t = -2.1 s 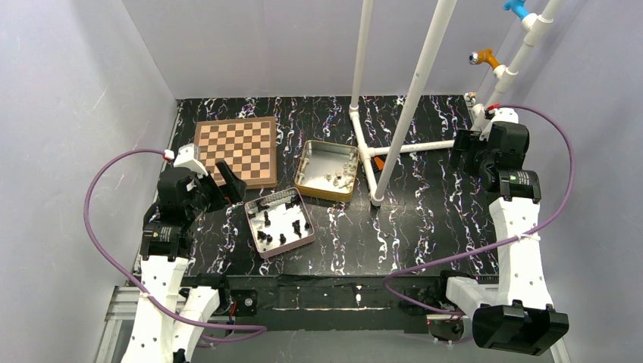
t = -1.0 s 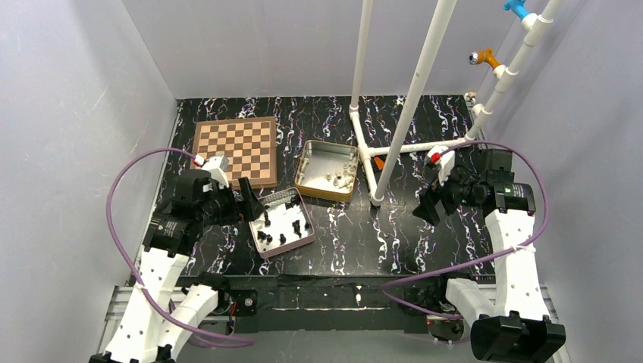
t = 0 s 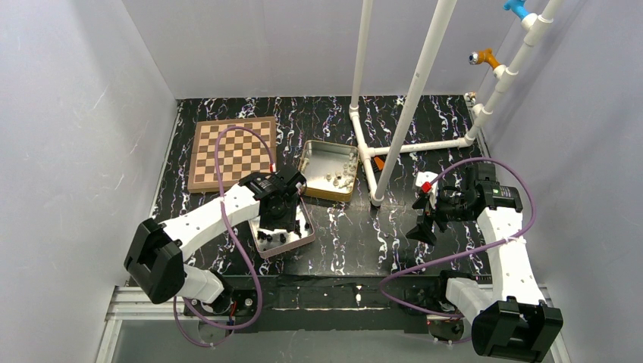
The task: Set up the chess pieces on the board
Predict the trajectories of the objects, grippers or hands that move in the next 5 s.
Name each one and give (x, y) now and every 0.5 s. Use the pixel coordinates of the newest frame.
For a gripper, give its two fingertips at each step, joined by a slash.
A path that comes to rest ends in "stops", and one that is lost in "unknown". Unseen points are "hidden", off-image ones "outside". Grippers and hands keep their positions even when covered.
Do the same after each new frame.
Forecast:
black chess piece: (282, 239) (282, 239) (282, 236) (275, 209) (269, 182) (260, 170) (242, 170) (229, 170) stops
robot's left gripper: (276, 230)/(288, 231) (277, 234)/(287, 235) (279, 238)/(286, 238) (281, 238)/(283, 238) (273, 193)/(275, 193) (267, 157)/(269, 156) (248, 168)/(250, 168) (227, 172)/(229, 172) stops
robot's right gripper: (406, 234)/(413, 207) (406, 234)/(413, 206) (406, 235)/(413, 207) (406, 235)/(413, 207) (406, 235)/(413, 207) (404, 227)/(412, 200) (403, 221)/(411, 195) stops

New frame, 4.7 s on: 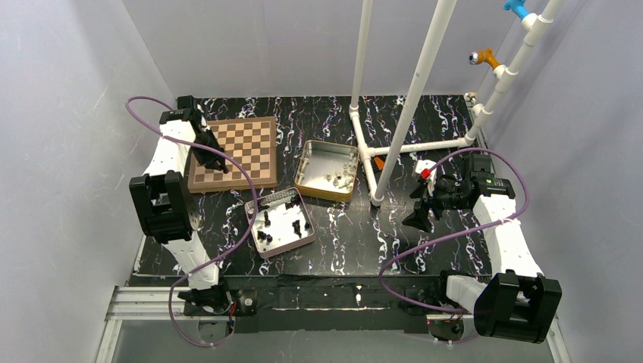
robot's left gripper: (224, 168)/(226, 167) (225, 169)/(226, 168) (225, 173)/(226, 173) (223, 171)/(225, 171) (225, 172)/(226, 171) (224, 171)/(226, 171) (224, 172)/(226, 171) (225, 173)/(226, 172) (225, 174)/(227, 173) (219, 175)/(231, 170) (222, 166)/(241, 157)

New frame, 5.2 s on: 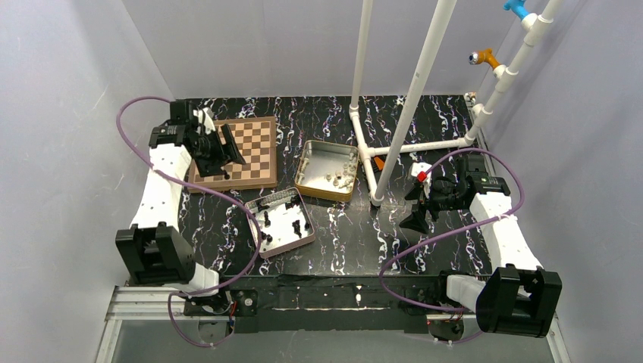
black chess piece: (261, 236) (261, 236) (261, 236) (261, 236) (261, 236) hidden hidden hidden (211, 175) (212, 171) (214, 169)
robot's left gripper: (227, 171)/(246, 163) (258, 210)/(277, 206) (268, 226)/(276, 225) (263, 230)/(268, 230) (262, 230)/(266, 230) (261, 235)/(265, 234) (262, 235)/(263, 235) (246, 199)/(247, 199) (210, 175)/(211, 174) (212, 170)/(213, 170) (213, 168)/(213, 168)

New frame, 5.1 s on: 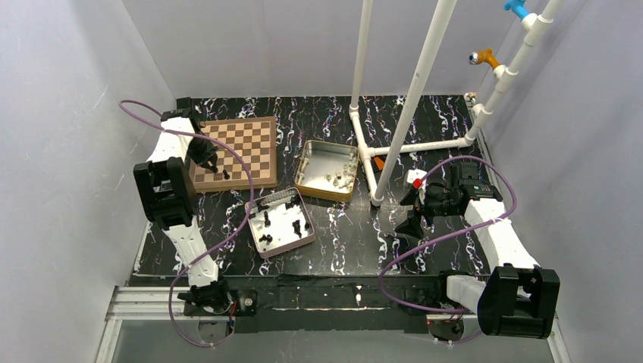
robot's left gripper: (213, 168)/(214, 168) (214, 169)/(215, 168) (215, 172)/(216, 172) (216, 175)/(217, 174) (215, 176)/(218, 174) (209, 168)/(215, 164) (201, 170)/(219, 160) (243, 198)/(263, 190) (267, 208)/(285, 204) (263, 220)/(274, 218) (265, 221)/(273, 219)
robot's right gripper: (395, 229)/(400, 203) (395, 229)/(400, 203) (395, 229)/(401, 203) (395, 229)/(401, 203) (395, 229)/(401, 204) (395, 229)/(401, 204) (396, 228)/(401, 202) (394, 232)/(394, 203) (385, 243)/(380, 214) (376, 247)/(373, 220) (371, 248)/(367, 221)

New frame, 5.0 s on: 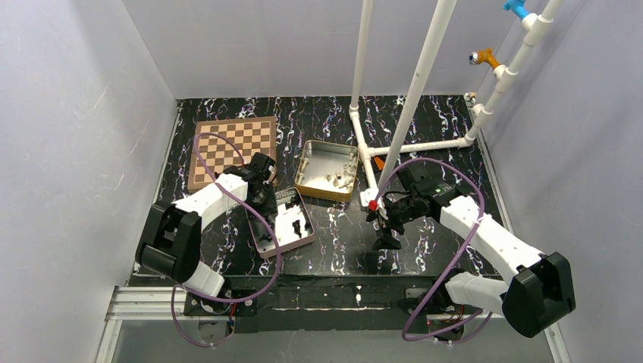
black chess piece: (266, 219) (266, 219) hidden hidden hidden (297, 226) (307, 225) (317, 224) (317, 223) (317, 223) (313, 219)
robot's left gripper: (265, 221)/(273, 219) (266, 222)/(273, 221) (268, 224)/(271, 223) (271, 219)/(274, 219) (284, 217)/(287, 218) (298, 220)/(299, 223) (316, 222)/(317, 225) (318, 223)/(319, 226) (319, 222)/(320, 226) (315, 215)/(320, 227) (281, 194)/(303, 214)
robot's right gripper: (372, 249)/(367, 221) (367, 245)/(364, 218) (364, 242)/(362, 216) (347, 224)/(346, 201) (338, 228)/(335, 205) (339, 243)/(329, 211) (321, 232)/(314, 207) (318, 227)/(314, 212) (318, 224)/(315, 214) (317, 222)/(316, 217) (319, 217)/(318, 213)

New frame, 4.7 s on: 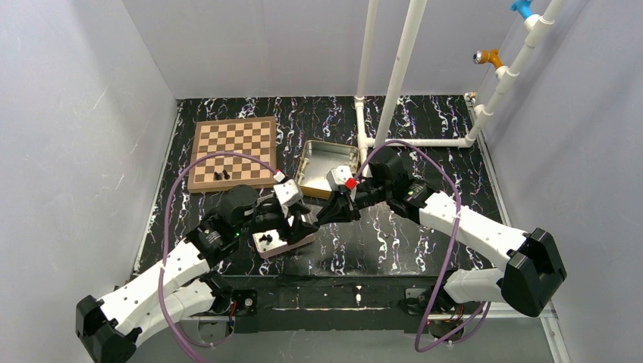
black chess piece: (316, 223) (309, 215) (276, 185) (253, 171) (254, 174) hidden hidden hidden (257, 173) stops
robot's left gripper: (312, 213)/(319, 228) (277, 190)/(300, 209) (215, 189)/(250, 194) (189, 201)/(226, 202) (178, 204)/(216, 204) (177, 201)/(215, 202) (182, 198)/(220, 200) (203, 186)/(238, 187) (229, 173)/(255, 164) (247, 171)/(264, 166) (250, 169)/(261, 168)
robot's right gripper: (318, 222)/(317, 217) (318, 217)/(317, 213) (285, 195)/(285, 190) (261, 176)/(261, 172) (252, 172)/(253, 168) (253, 174)/(254, 170) (250, 177)/(253, 163) (255, 169)/(261, 147) (286, 181)/(286, 155) (299, 200)/(297, 175) (300, 201)/(298, 175)

